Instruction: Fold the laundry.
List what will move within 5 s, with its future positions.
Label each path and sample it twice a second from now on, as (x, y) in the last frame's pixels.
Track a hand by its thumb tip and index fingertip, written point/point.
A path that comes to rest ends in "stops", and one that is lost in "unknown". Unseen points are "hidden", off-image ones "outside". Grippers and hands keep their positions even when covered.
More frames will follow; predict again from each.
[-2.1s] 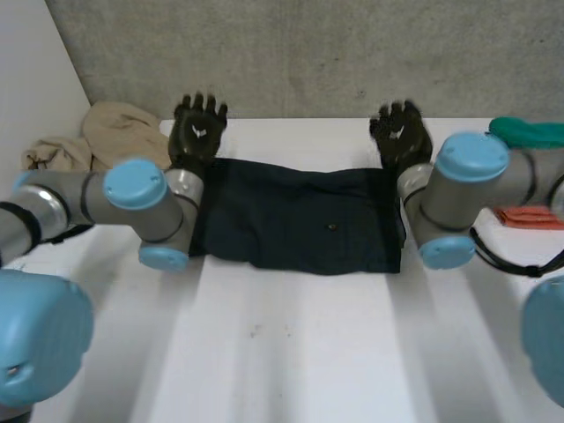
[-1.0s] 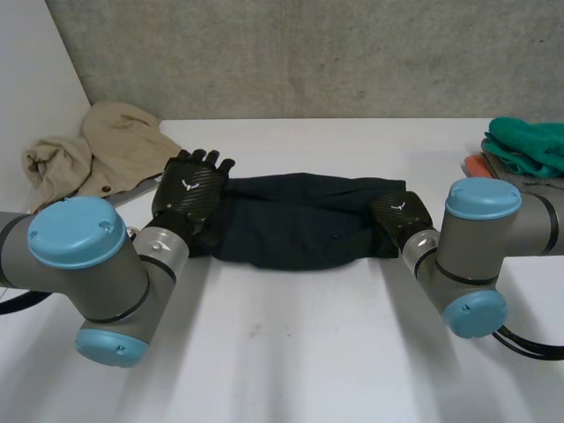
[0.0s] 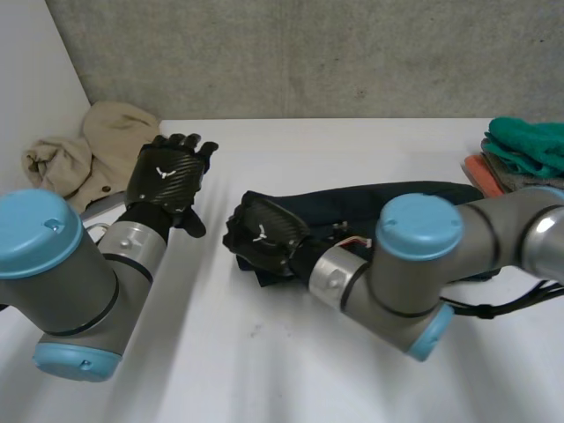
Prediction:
dark navy shorts: (364, 235) (364, 235) (360, 234) (327, 228) (300, 229) (300, 233) (296, 233) (289, 233) (282, 233) stops
left robot hand: (201, 234)/(215, 145) (190, 240)/(203, 152) (191, 246)/(205, 159) (186, 247)/(200, 159) (205, 202)/(219, 110) (248, 219)/(266, 141) (267, 252)/(294, 181) (266, 255)/(307, 178) (265, 257)/(320, 174) stops
right robot hand: (246, 257)/(227, 239) (445, 236)/(420, 175) (471, 262)/(445, 215) (358, 236)/(339, 210) (309, 216)/(293, 161) (342, 220)/(326, 148) (333, 245)/(315, 178) (323, 256)/(302, 188) (313, 268)/(289, 198) (311, 278)/(287, 204) (313, 279)/(290, 205)

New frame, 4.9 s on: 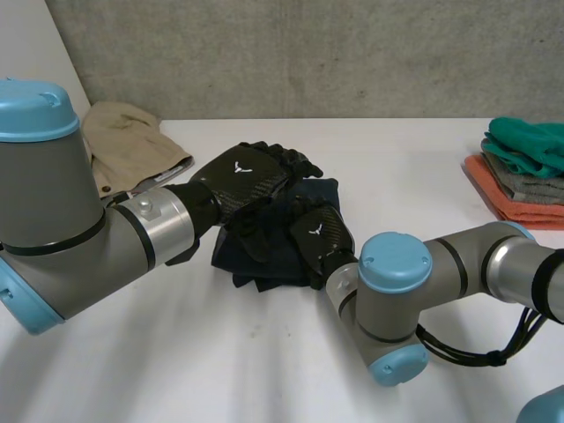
dark navy shorts: (279, 233) (278, 230) (277, 220) (370, 163) (434, 175) (431, 164) (416, 109) (387, 97) (366, 241) (353, 230) (275, 155)
left robot hand: (264, 259)/(321, 174) (262, 258)/(319, 174) (259, 255)/(316, 172) (256, 235)/(304, 140) (262, 237)/(317, 144) (260, 257)/(314, 167) (254, 252)/(306, 162) (250, 247)/(302, 155) (257, 246)/(308, 152) (275, 207)/(313, 119) (251, 86)/(261, 46)
right robot hand: (316, 285)/(292, 207) (304, 256)/(285, 196) (300, 234)/(281, 174) (398, 134)/(388, 81) (453, 88)/(451, 43) (439, 141)/(416, 88) (437, 72)/(420, 35) (443, 80)/(424, 48) (412, 271)/(389, 216) (461, 247)/(436, 163) (448, 267)/(429, 187)

